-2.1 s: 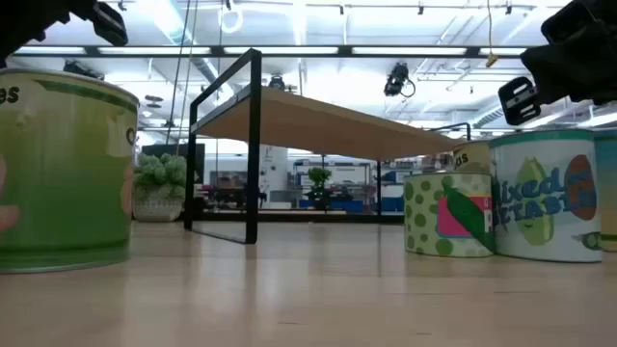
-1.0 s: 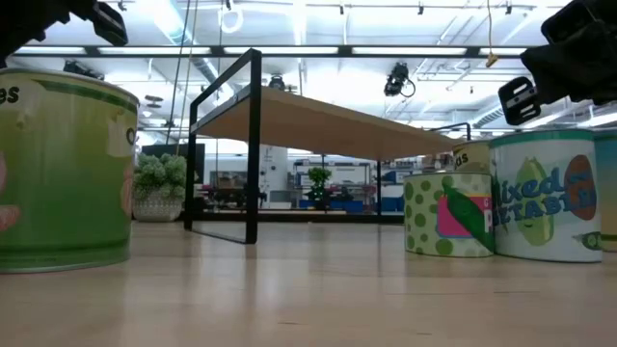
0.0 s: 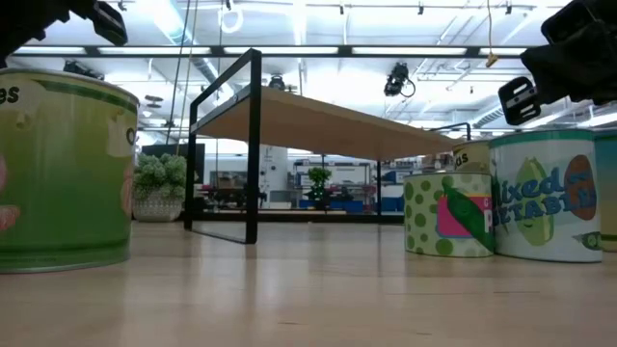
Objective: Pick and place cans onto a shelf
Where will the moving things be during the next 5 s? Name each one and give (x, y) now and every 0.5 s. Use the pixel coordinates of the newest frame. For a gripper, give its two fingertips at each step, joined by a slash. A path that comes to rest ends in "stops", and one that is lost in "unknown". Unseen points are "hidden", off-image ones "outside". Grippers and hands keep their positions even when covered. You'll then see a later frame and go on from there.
robot's right gripper: (522, 60)/(520, 61) (522, 60)/(520, 61) (507, 73)/(505, 73) (493, 18)/(491, 19) outside outside outside outside outside stops

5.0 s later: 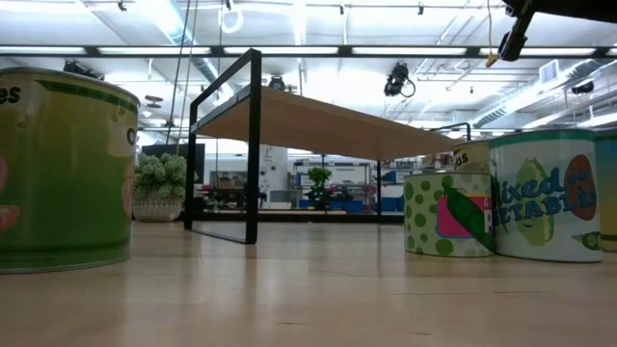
yellow peaches can: hidden hidden hidden hidden (299, 15) (312, 43) (329, 78) (339, 100) (339, 103) stops
robot's left gripper: outside outside outside outside outside (336, 77)/(336, 66) (353, 98)/(356, 91) (338, 107)/(337, 100) (345, 103)/(345, 96) (338, 96)/(338, 94) (321, 93)/(322, 90)
robot's right gripper: outside outside outside outside outside (452, 10)/(452, 12) (451, 17)/(451, 19) (451, 13)/(451, 15) stops

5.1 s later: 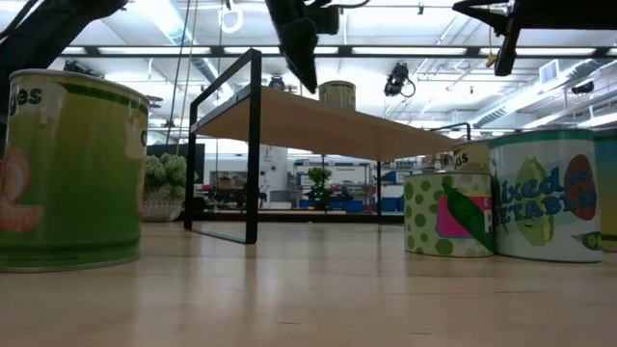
yellow peaches can: (337, 106) (341, 107) (350, 110) (357, 112) (366, 111) (378, 109) (381, 109) (381, 109) (384, 110) (387, 113) (386, 116)
robot's left gripper: (311, 94)/(314, 89) (312, 102)/(318, 82) (329, 108)/(333, 102) (342, 105)/(344, 109) (348, 105)/(349, 104) (362, 96)/(363, 93) (354, 99)/(360, 98) (350, 101)/(359, 99) (355, 98)/(364, 94) (354, 93)/(365, 91) (356, 93)/(366, 88)
robot's right gripper: (452, 8)/(451, 10) (452, 8)/(451, 10) (452, 5)/(452, 7) (453, 3)/(452, 5) (453, 2)/(453, 4) (441, 27)/(441, 28) (428, 68)/(429, 69) (410, 92)/(421, 95) (393, 110)/(410, 108) (389, 116)/(409, 110) (384, 121)/(405, 117)

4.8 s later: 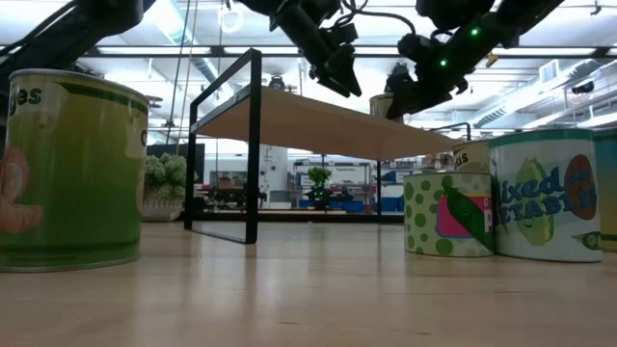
robot's left gripper: (349, 95)/(361, 93) (357, 93)/(366, 88) (355, 111)/(365, 107) (355, 106)/(367, 105) (350, 107)/(363, 106) (348, 109)/(361, 108) (347, 110)/(359, 109) (336, 109)/(348, 109) (334, 72)/(347, 57) (351, 33)/(364, 7) (325, 6)/outside
robot's right gripper: (388, 118)/(410, 113) (391, 101)/(411, 99) (419, 106)/(439, 100) (405, 114)/(424, 110) (401, 111)/(420, 108) (402, 113)/(419, 110) (392, 121)/(409, 118) (397, 102)/(413, 103) (419, 67)/(423, 87) (463, 14)/(451, 53) outside/(464, 9)

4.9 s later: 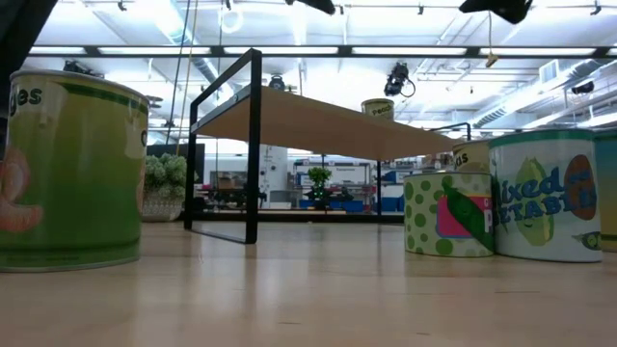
blue and yellow can: (615, 191) (615, 191) (615, 191) (615, 191) (615, 191) (615, 191) (615, 191) (615, 191) (615, 191) (615, 190) (569, 114)
robot's left gripper: (333, 12)/outside outside outside outside (199, 8)/outside (172, 36)/(173, 18) (164, 41)/(167, 7) (163, 39)/(165, 3) stops
robot's right gripper: outside/(462, 11) outside/(469, 6) outside outside (530, 10)/(510, 49) (558, 26)/(541, 65) (615, 71)/(567, 99) outside/(560, 130) outside/(563, 161) outside/(583, 178) (587, 96)/(536, 114)

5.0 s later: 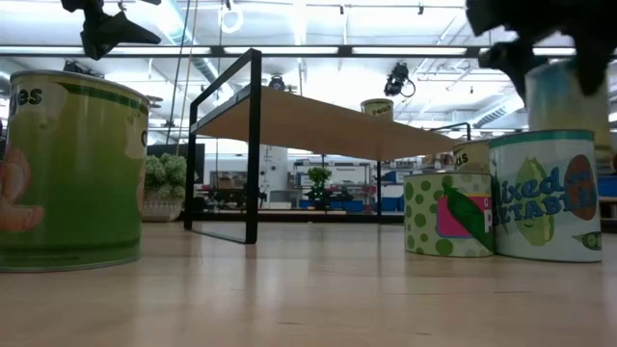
blue and yellow can: (569, 114) (469, 67) (430, 88) (424, 99) (432, 107) (428, 111) (420, 113) stops
robot's left gripper: (161, 40)/(161, 3) (164, 34)/outside (167, 30)/(170, 0) (170, 35)/(173, 10) (170, 35)/(173, 10) (170, 35)/(173, 10) (170, 35)/(173, 11) (170, 33)/(172, 7) (167, 26)/outside (165, 27)/outside (163, 30)/outside
robot's right gripper: (587, 96)/(536, 114) (474, 54)/(454, 70) (434, 81)/(419, 89) (428, 90)/(414, 97) (435, 100)/(420, 106) (433, 100)/(416, 103) (430, 97)/(415, 97) (438, 84)/(427, 82) (438, 51)/(437, 63) (445, 68)/(452, 92) (460, 107)/(466, 127)

